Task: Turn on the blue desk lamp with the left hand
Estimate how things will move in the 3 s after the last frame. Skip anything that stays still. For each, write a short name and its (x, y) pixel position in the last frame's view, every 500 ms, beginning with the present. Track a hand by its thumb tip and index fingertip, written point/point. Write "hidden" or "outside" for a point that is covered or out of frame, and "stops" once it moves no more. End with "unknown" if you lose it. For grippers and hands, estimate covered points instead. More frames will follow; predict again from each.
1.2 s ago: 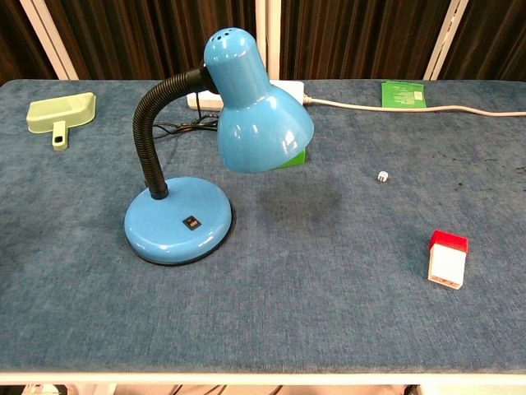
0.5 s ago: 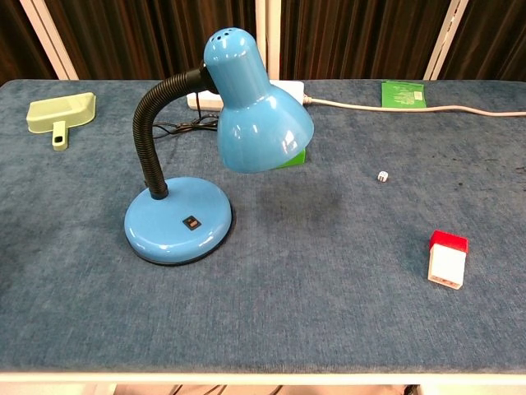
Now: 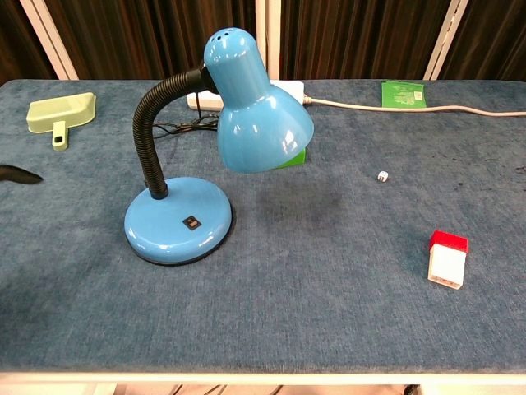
five-fingered robot hand: (0, 255)/(42, 179) (73, 274)/(135, 207) (120, 276)/(182, 219) (133, 277)/(195, 223) (136, 277)/(197, 223) (132, 266)/(192, 208) outside

